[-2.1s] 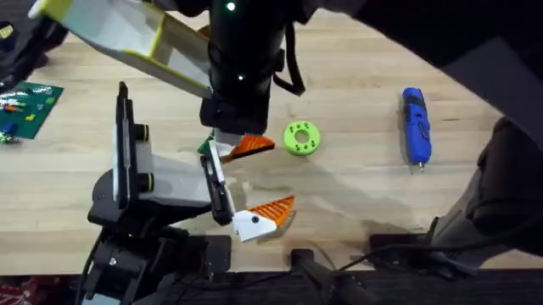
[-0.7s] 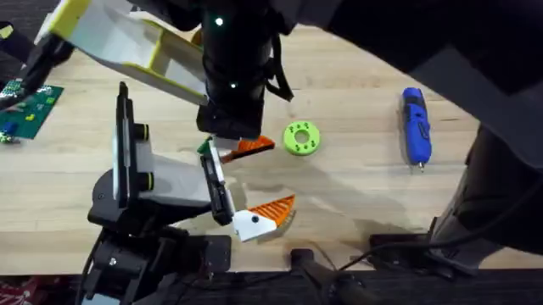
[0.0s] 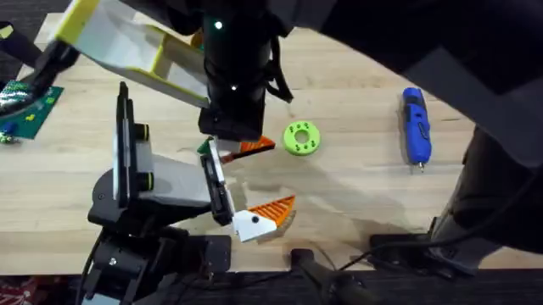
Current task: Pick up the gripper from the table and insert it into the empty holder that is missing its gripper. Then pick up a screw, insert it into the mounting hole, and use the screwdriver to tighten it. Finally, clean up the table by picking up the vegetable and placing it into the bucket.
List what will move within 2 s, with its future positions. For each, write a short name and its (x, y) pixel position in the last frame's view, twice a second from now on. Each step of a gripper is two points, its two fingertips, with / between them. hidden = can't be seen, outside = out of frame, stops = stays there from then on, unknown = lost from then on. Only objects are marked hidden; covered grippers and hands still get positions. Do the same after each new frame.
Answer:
right gripper: (227, 154)/(228, 148) (226, 155)/(227, 149) (225, 155)/(226, 149) (225, 155)/(226, 149) (224, 166)/(227, 140)

